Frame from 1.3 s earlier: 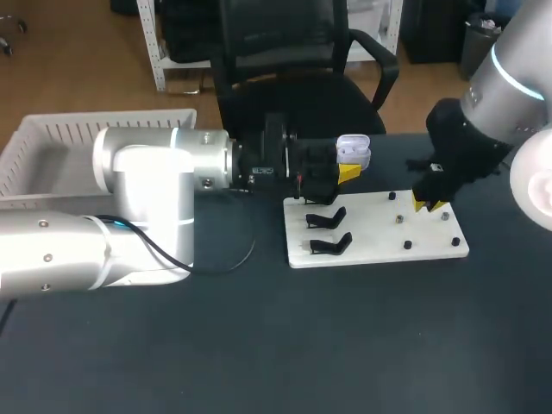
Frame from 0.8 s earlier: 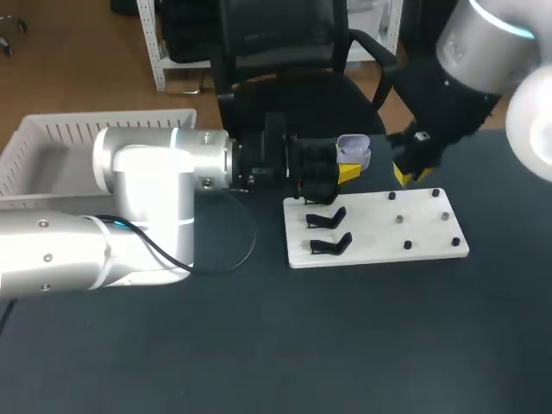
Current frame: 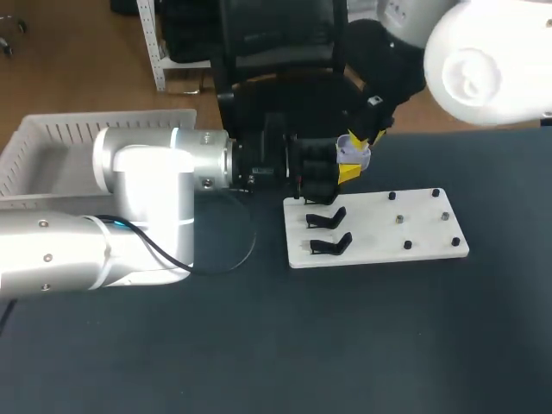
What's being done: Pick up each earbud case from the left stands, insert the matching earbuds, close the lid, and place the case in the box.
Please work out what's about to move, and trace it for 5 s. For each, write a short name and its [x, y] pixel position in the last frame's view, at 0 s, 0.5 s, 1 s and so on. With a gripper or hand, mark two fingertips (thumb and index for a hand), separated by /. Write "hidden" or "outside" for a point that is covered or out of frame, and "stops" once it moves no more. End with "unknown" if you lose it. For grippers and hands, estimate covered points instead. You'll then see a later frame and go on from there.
lavender earbud: [367, 149] [353, 151] [351, 151] stops
robot's right gripper: [361, 146]/[369, 142] [347, 147]/[354, 143] [346, 148]/[353, 143] [345, 149]/[352, 144] [346, 150]/[353, 146] [346, 153]/[353, 149] [346, 152]/[352, 148] [341, 154]/[353, 146] [341, 155]/[355, 146] [340, 154]/[355, 144] [338, 133]/[356, 123]

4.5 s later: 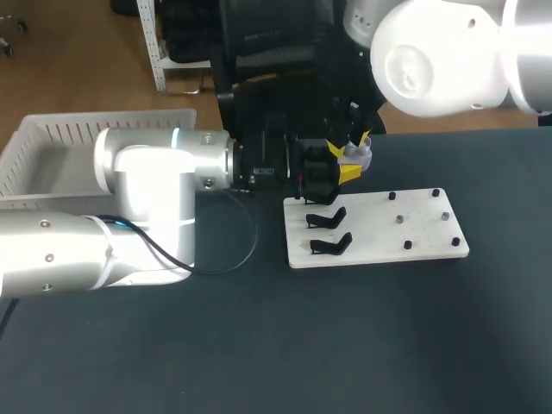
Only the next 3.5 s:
lavender earbud case: [354, 155] [354, 154] [354, 154] [354, 155] [347, 149] [296, 117] [196, 110] [152, 136]
human hand on the left: outside outside outside outside outside [463, 29]/[460, 35] [421, 52]/[418, 58] [363, 76]/[360, 82]
robot's left gripper: [358, 158]/[360, 168] [358, 158]/[359, 167] [358, 158]/[359, 167] [358, 158]/[359, 167] [358, 158]/[359, 168] [307, 112]/[309, 122] [183, 106]/[187, 116] [146, 135]/[152, 144]
robot's right gripper: [340, 154]/[355, 144] [338, 133]/[356, 123] [355, 110]/[377, 106] [355, 131]/[377, 127] [358, 138]/[381, 134] [398, 135]/[450, 133] [429, 195]/[485, 200] [444, 216]/[502, 220]

